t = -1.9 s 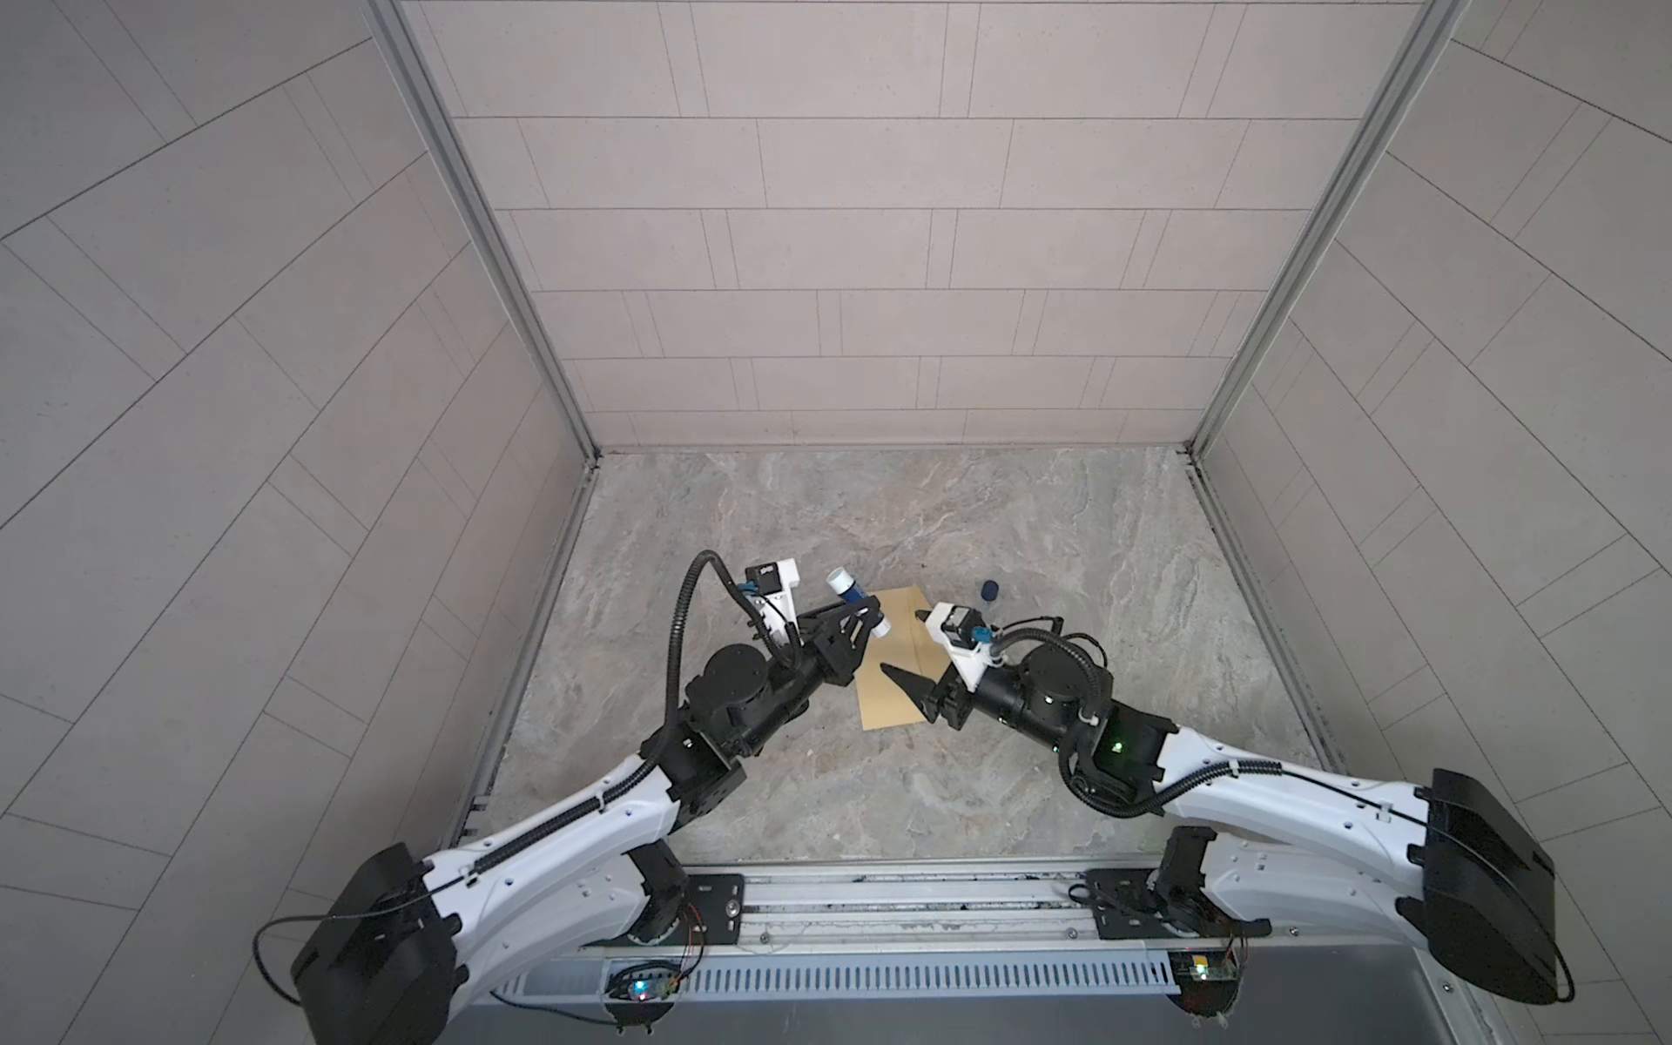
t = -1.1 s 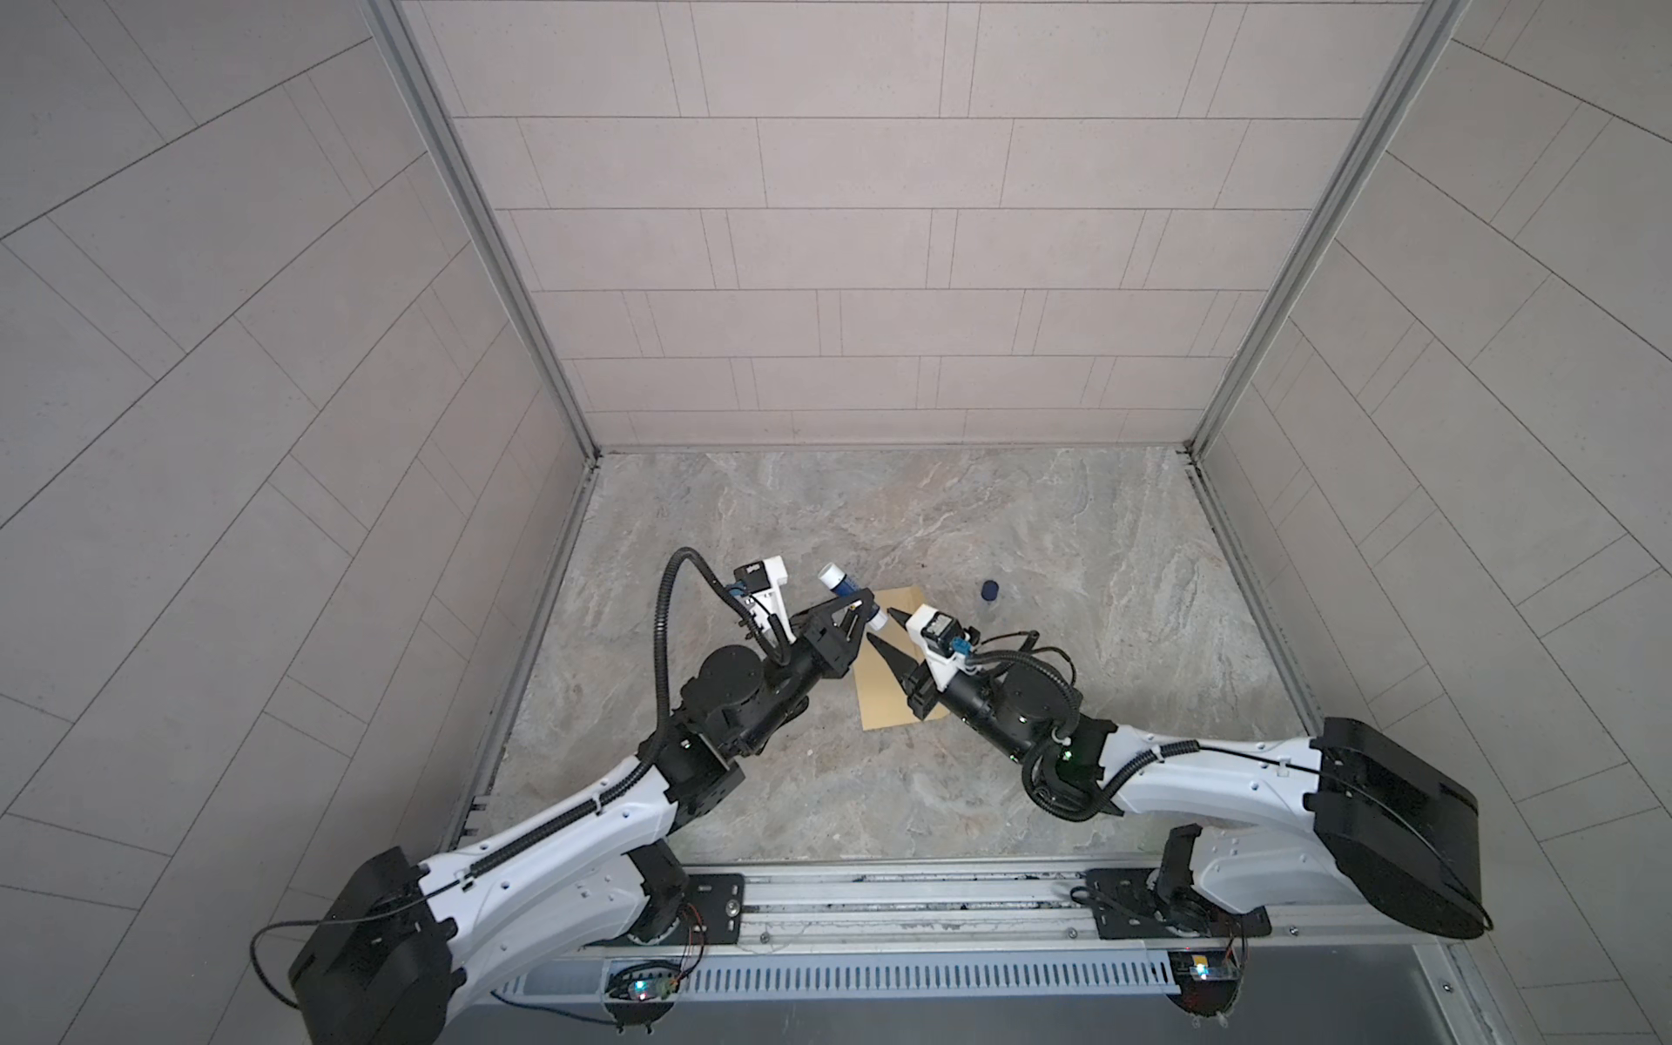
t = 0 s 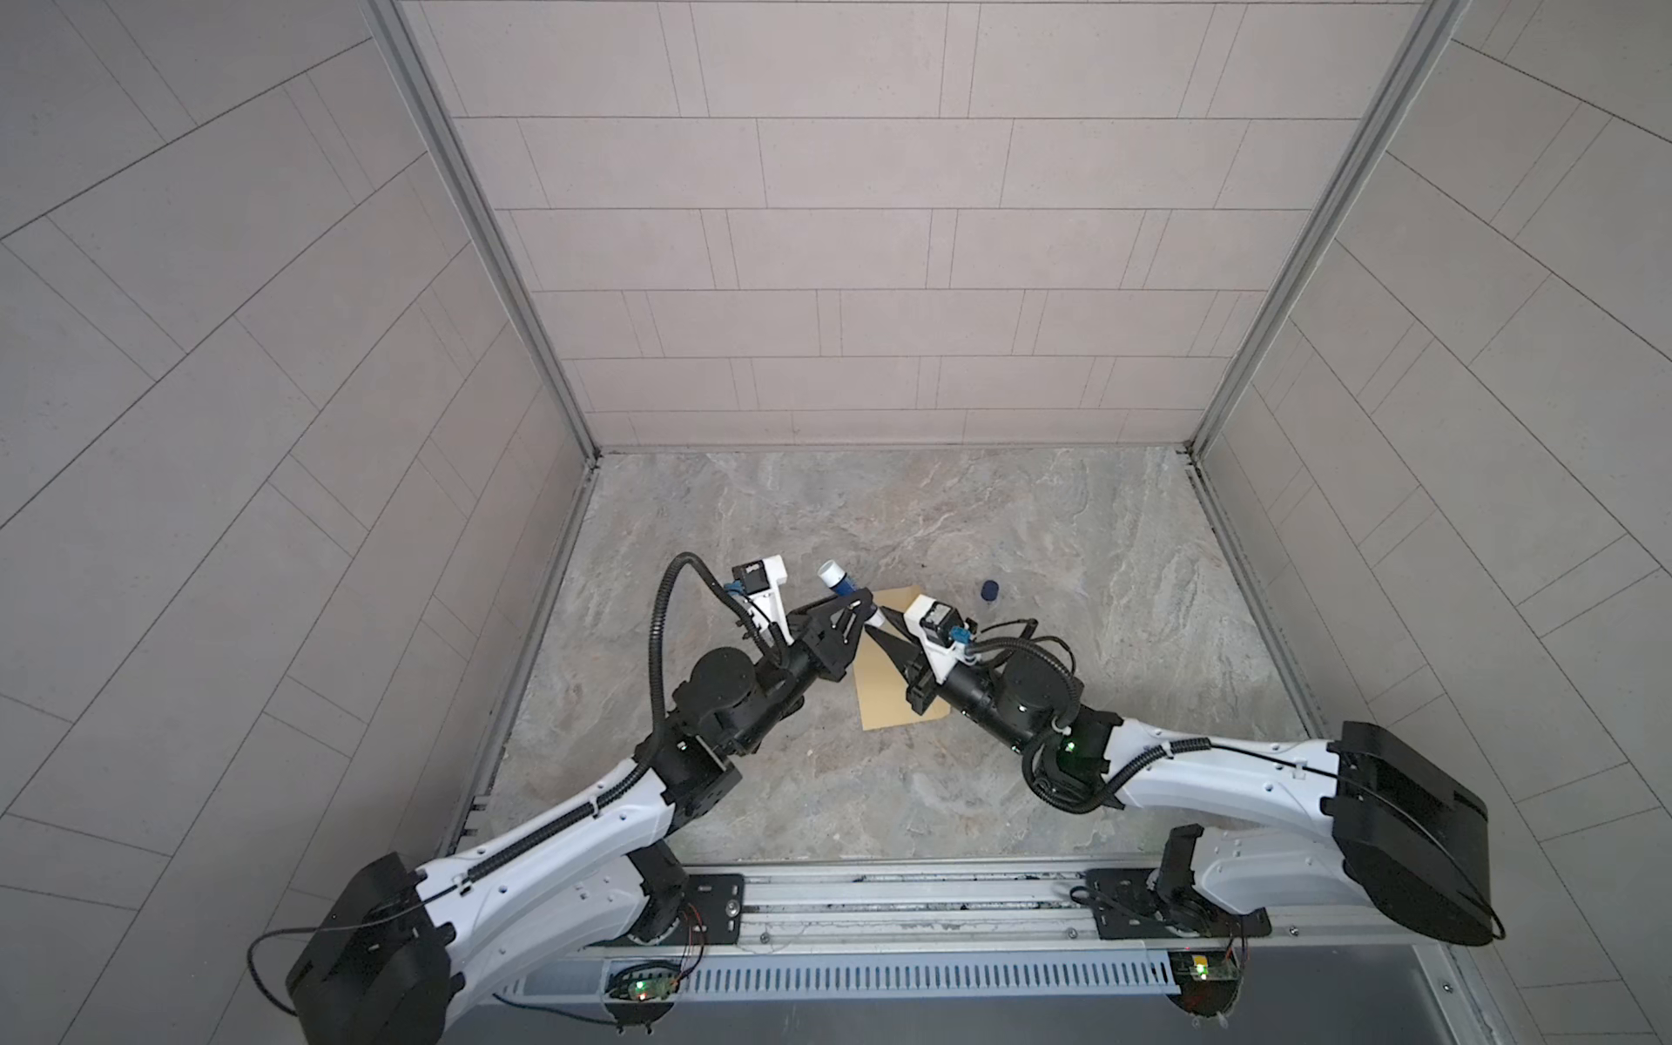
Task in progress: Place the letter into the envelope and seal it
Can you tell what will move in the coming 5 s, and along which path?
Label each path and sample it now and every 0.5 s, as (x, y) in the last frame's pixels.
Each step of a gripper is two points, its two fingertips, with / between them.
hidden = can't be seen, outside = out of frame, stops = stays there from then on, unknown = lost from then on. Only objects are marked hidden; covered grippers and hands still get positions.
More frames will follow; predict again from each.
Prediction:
right gripper: (865, 624)/(878, 609) (883, 639)/(892, 619) (882, 659)/(903, 620) (868, 655)/(902, 608) (861, 630)/(893, 598) (860, 619)/(881, 597) (868, 619)/(882, 600) (891, 629)/(900, 608) (894, 627)/(899, 604) (880, 644)/(906, 605) (880, 641)/(908, 603)

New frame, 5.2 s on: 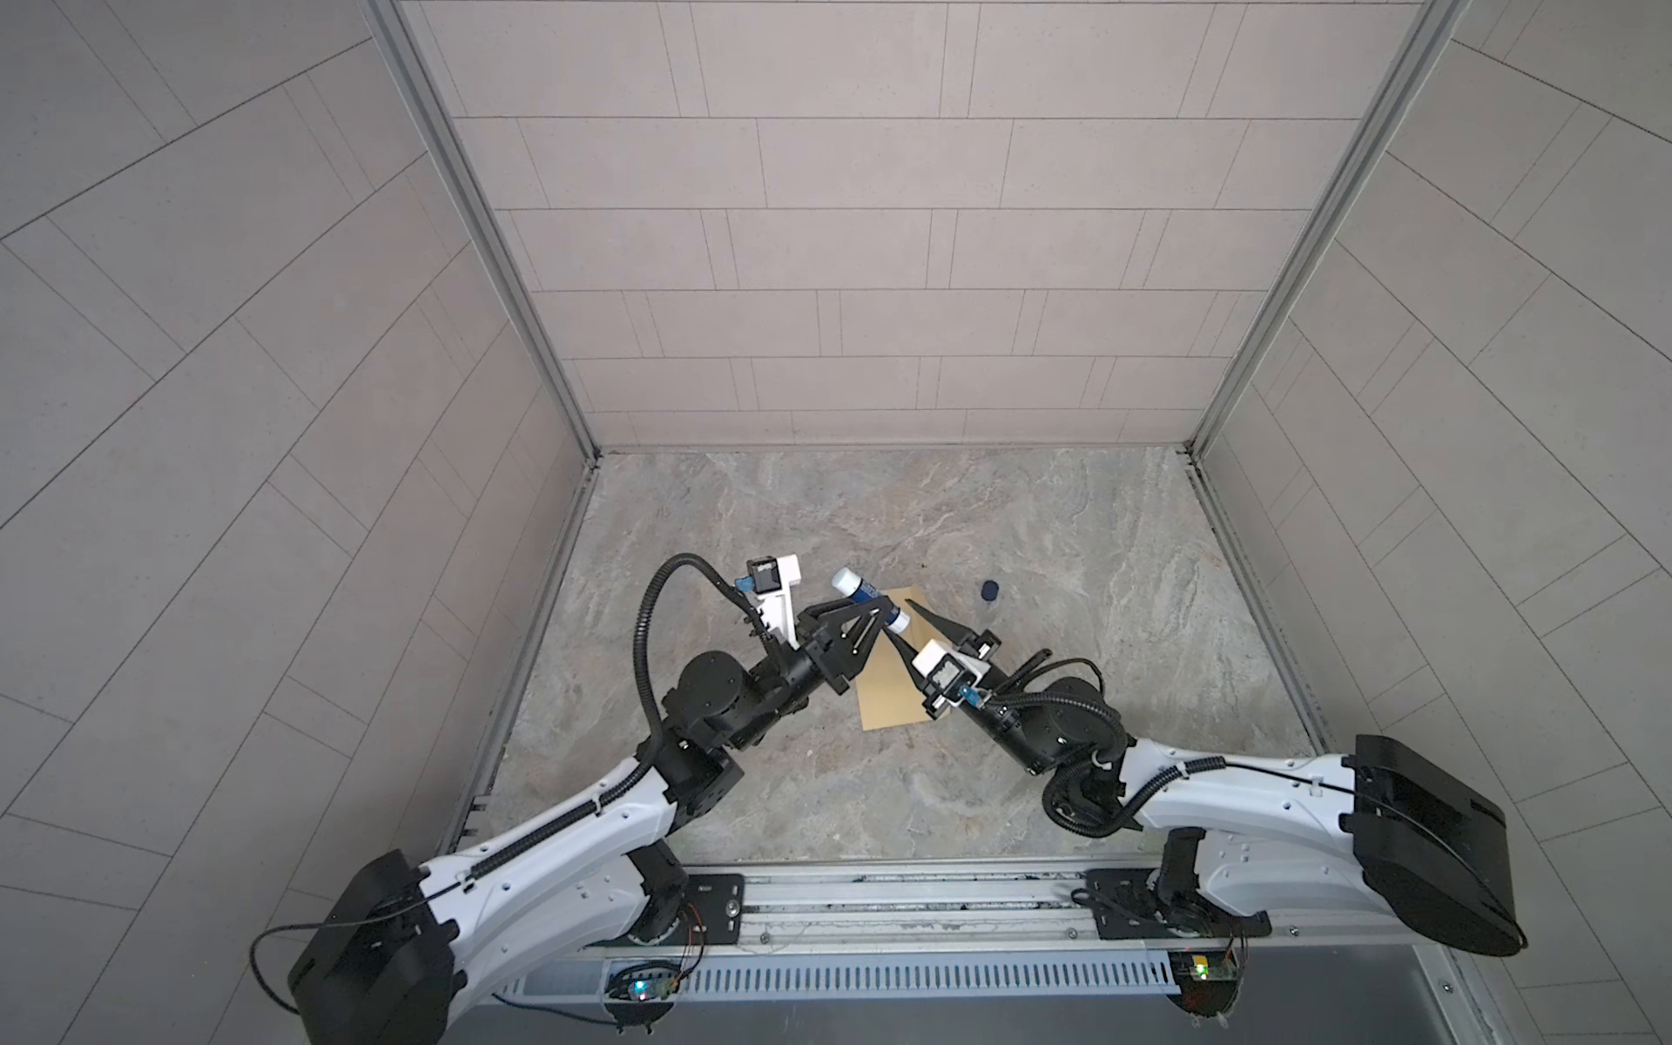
right gripper: (886, 630)/(907, 601) (887, 628)/(902, 609) (899, 635)/(906, 611) (896, 643)/(905, 611) (882, 668)/(911, 610) (880, 643)/(908, 605) (889, 633)/(905, 610) (895, 640)/(910, 618) (904, 650)/(914, 626) (902, 642)/(909, 609) (875, 664)/(909, 606)

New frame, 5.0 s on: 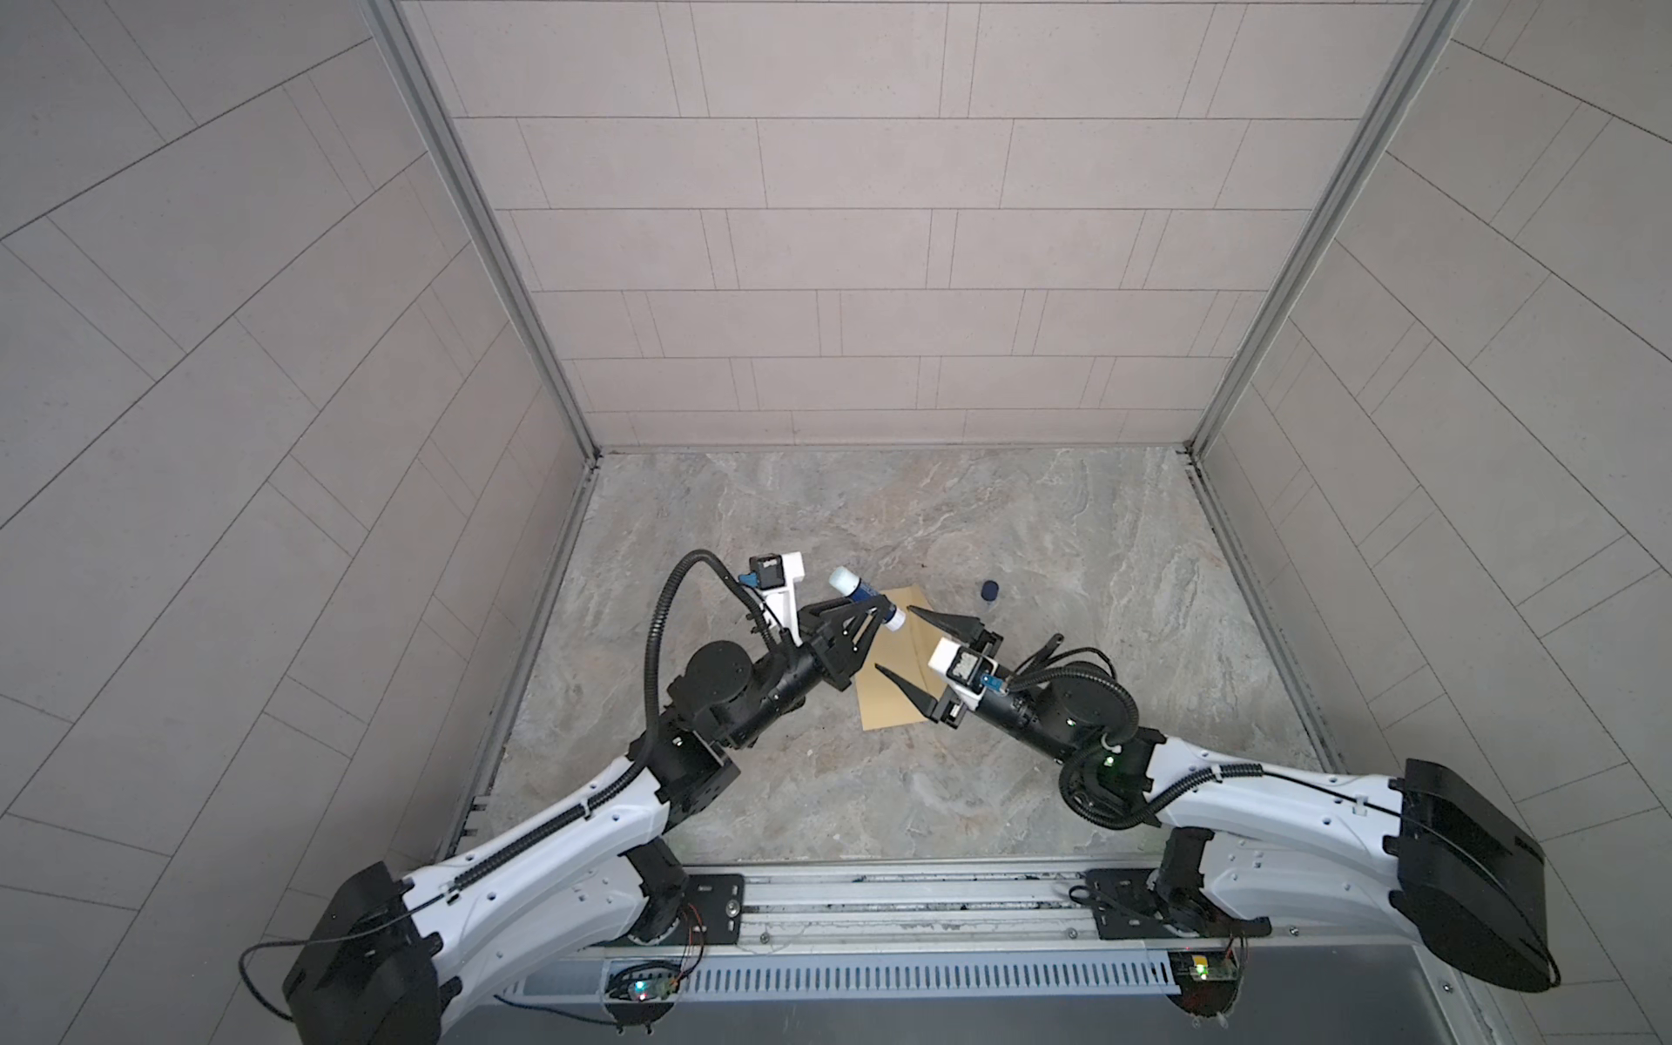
blue and white glue stick: (867, 598) (867, 598) (867, 598) (870, 598) (875, 598) (878, 598) (878, 598) (878, 594) (880, 595) (880, 596) (911, 585)
right gripper: (875, 664)/(909, 606) (878, 639)/(904, 604) (883, 628)/(900, 606) (884, 630)/(901, 601) (886, 635)/(904, 593) (892, 632)/(920, 592) (886, 632)/(909, 598) (886, 628)/(905, 596) (890, 625)/(906, 594) (891, 622)/(904, 595) (917, 610)/(933, 586)

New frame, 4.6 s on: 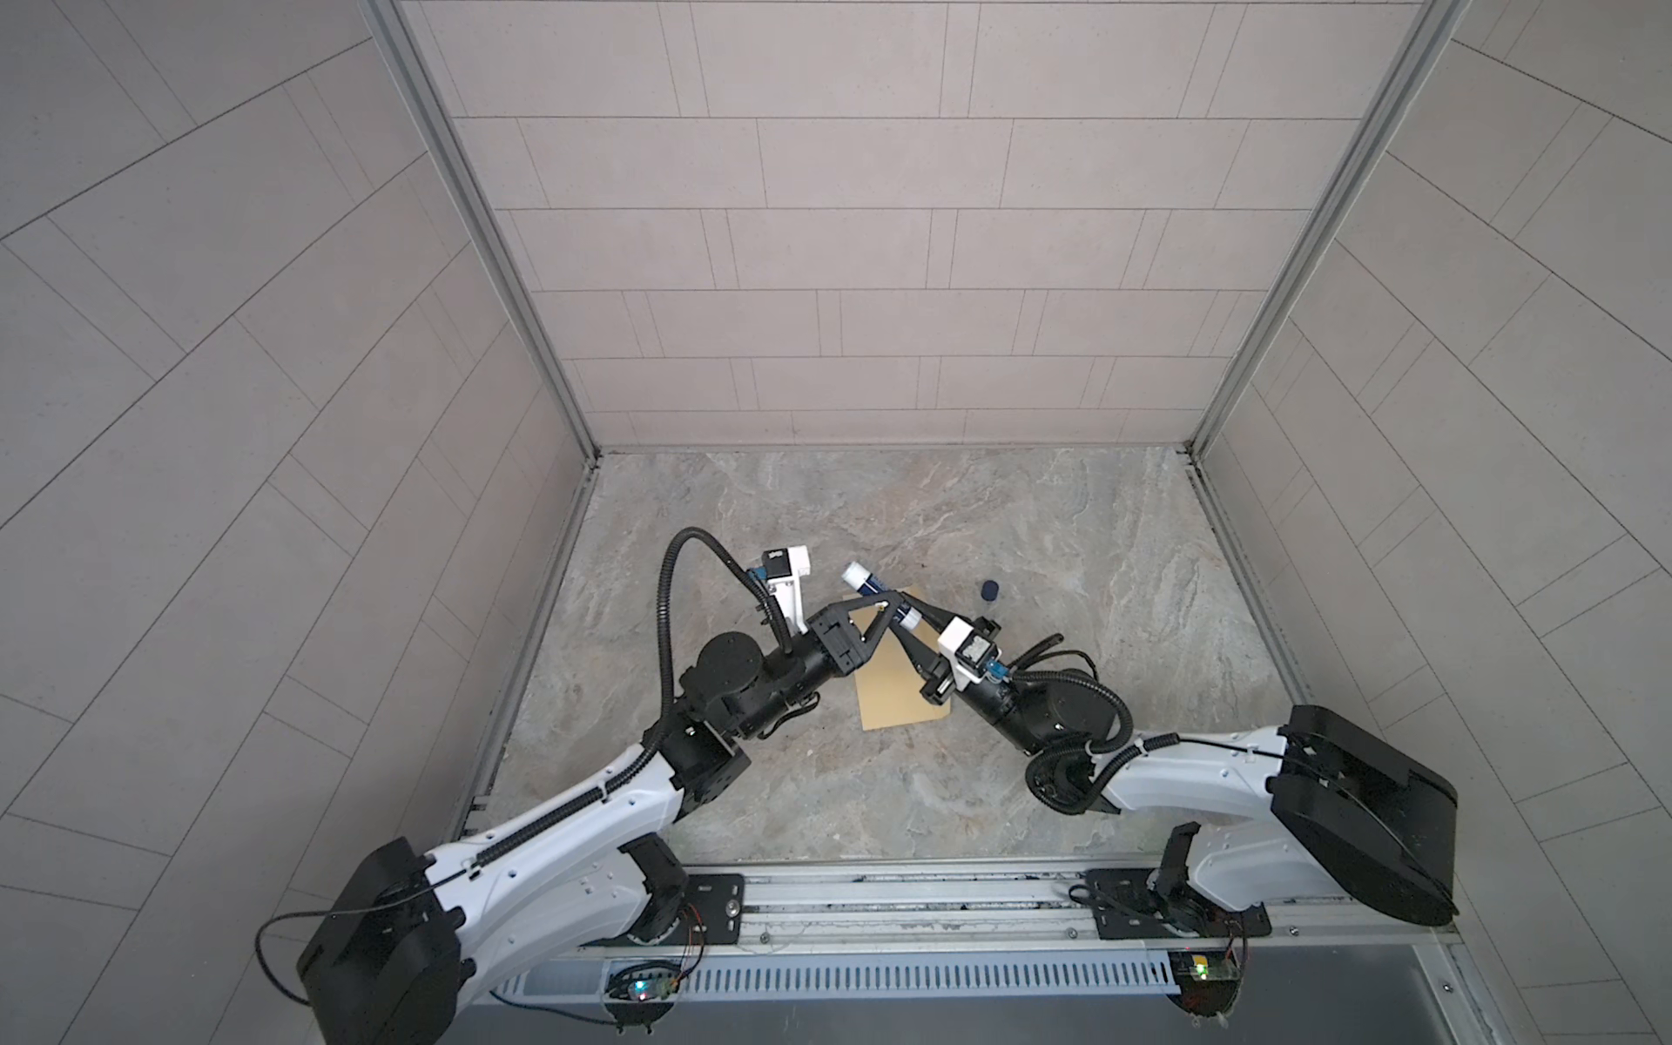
blue and white glue stick: (880, 596) (918, 582) (978, 567) (1077, 561) (1108, 583) (1110, 585) (1100, 588) (1065, 586) (1040, 611) (1027, 623) (1017, 630)
tan paper envelope: (899, 658) (899, 658) (899, 658) (899, 658) (899, 658) (899, 658) (886, 656) (893, 684) (930, 700) stops
left gripper: (896, 593)/(894, 609) (901, 589)/(880, 594) (919, 584)/(888, 585) (982, 589)/(959, 594) (1038, 619)/(1017, 608) (1040, 640)/(1019, 627) (974, 671)/(964, 656) (918, 734)/(914, 718) (907, 750)/(904, 734) (914, 731)/(906, 712) (917, 733)/(908, 712)
right gripper: (891, 622)/(904, 596) (924, 607)/(940, 584) (979, 591)/(998, 573) (1074, 584)/(1095, 574) (1103, 601)/(1124, 594) (1105, 603)/(1126, 596) (1097, 606)/(1118, 596) (1065, 602)/(1083, 589) (1040, 622)/(1055, 609) (1029, 633)/(1042, 618) (1019, 641)/(1032, 625)

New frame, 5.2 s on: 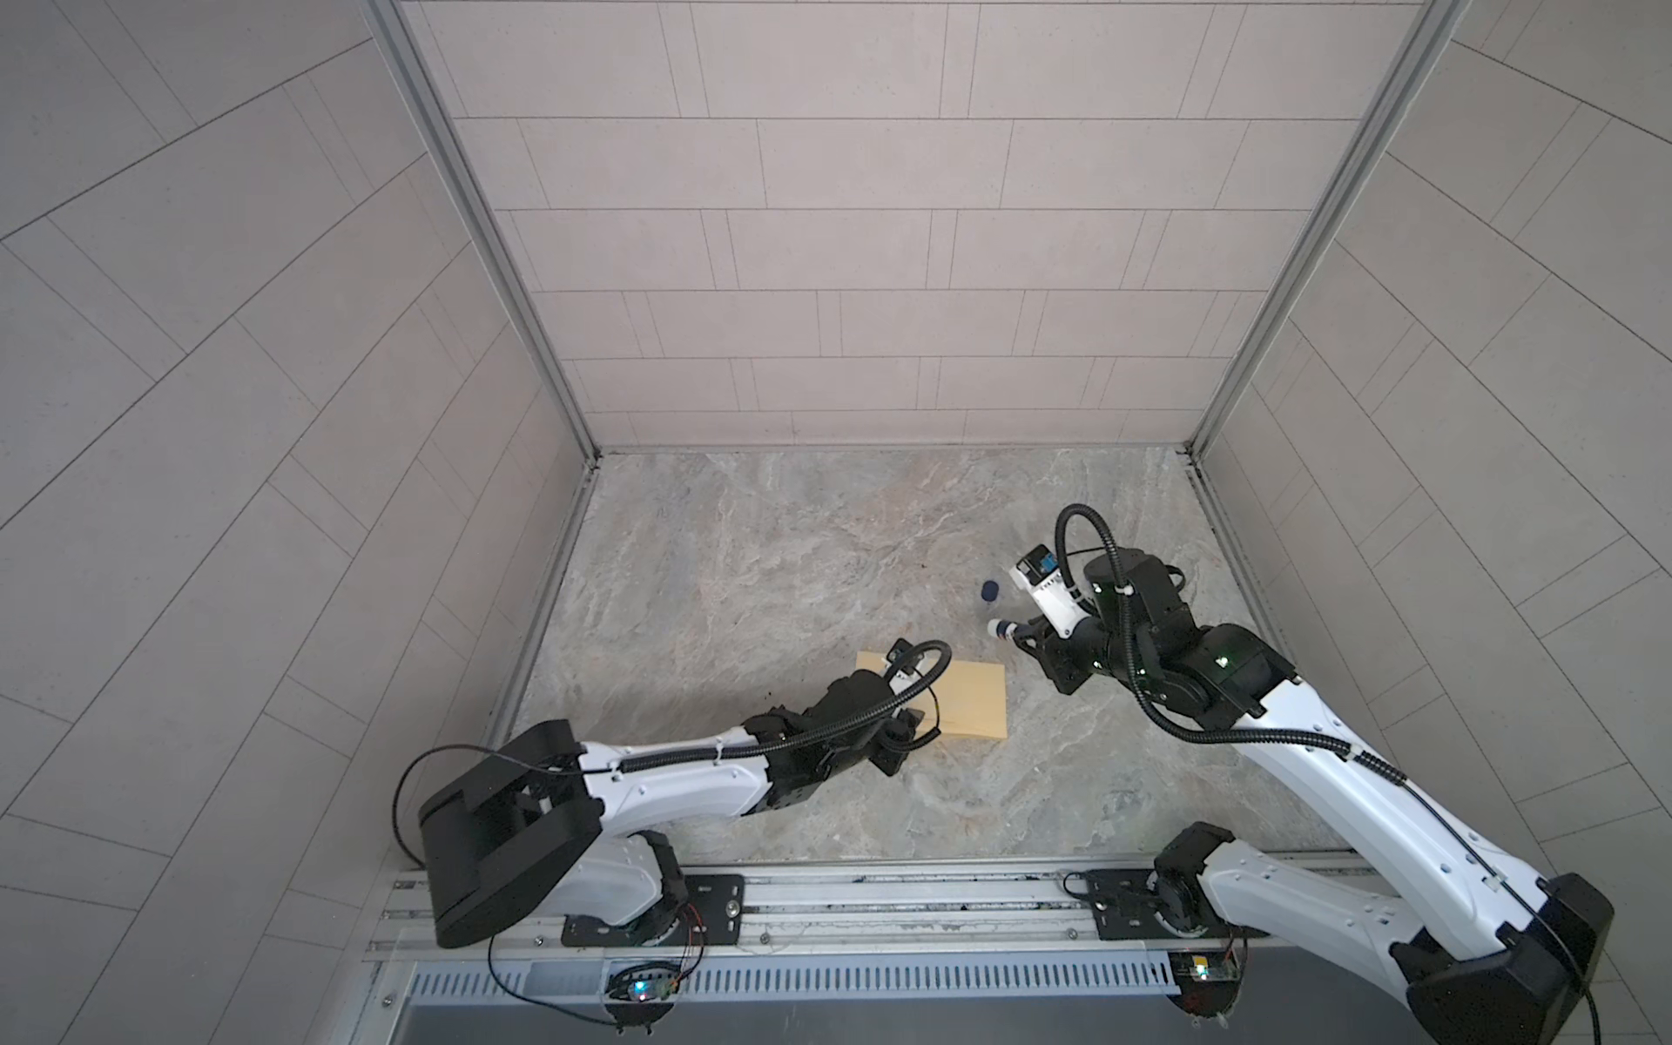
blue and white glue stick: (1014, 632) (1014, 632) (1014, 632) (1014, 632) (1009, 636) (983, 660) (956, 674) (944, 676) (934, 678) stops
left gripper: (917, 739)/(909, 718) (938, 747)/(930, 731) (940, 758)/(932, 745) (945, 756)/(937, 743) (939, 736)/(930, 719) (892, 725)/(886, 711) (877, 724)/(872, 712) stops
right gripper: (1016, 643)/(1029, 627) (1016, 643)/(1029, 627) (1016, 643)/(1029, 627) (1016, 643)/(1029, 627) (1012, 647)/(1025, 631) (982, 669)/(995, 653) (951, 682)/(964, 667) (937, 680)/(954, 670) (926, 680)/(945, 673) (917, 681)/(937, 677) (911, 682)/(932, 679)

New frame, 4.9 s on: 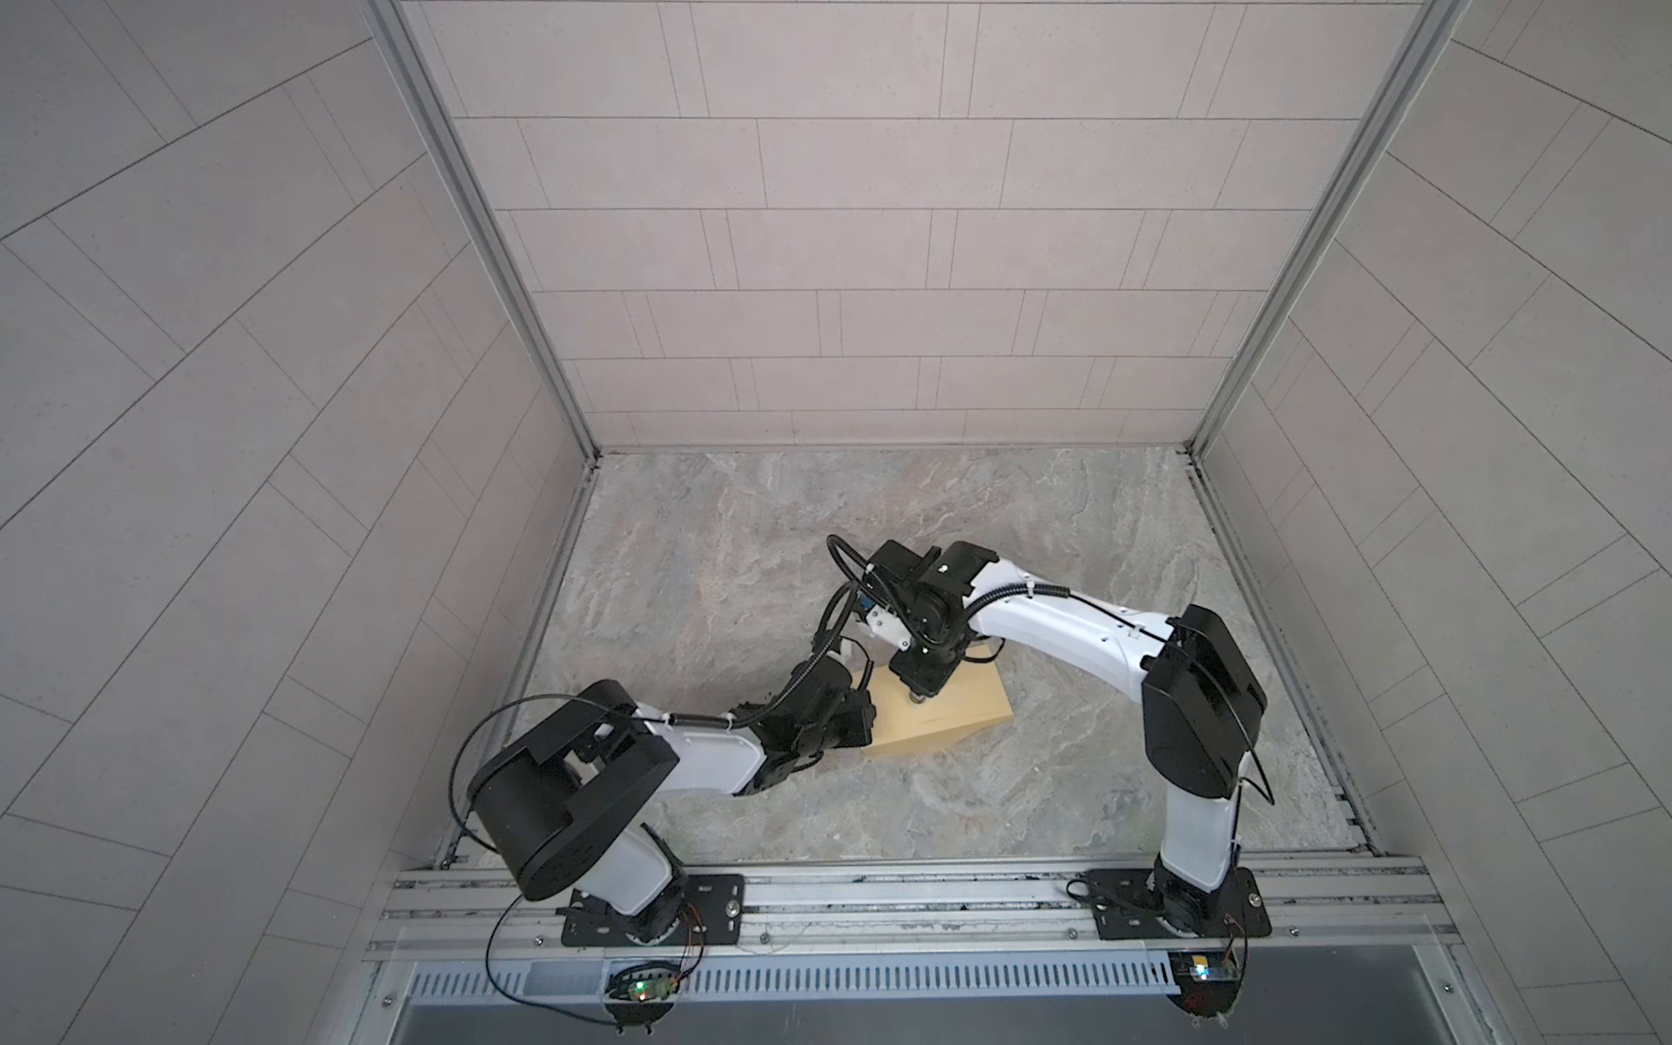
blue and white glue stick: (922, 682) (919, 682) (917, 682) (921, 682) (926, 680) (931, 677) (943, 673) (960, 668) (969, 664) (967, 645) (947, 662)
right gripper: (912, 682)/(933, 679) (909, 682)/(930, 679) (907, 682)/(927, 679) (911, 682)/(932, 679) (916, 680)/(937, 677) (921, 677)/(942, 675) (933, 673)/(954, 671) (950, 668)/(971, 665) (958, 664)/(979, 662) (959, 645)/(980, 640) (938, 662)/(959, 658)

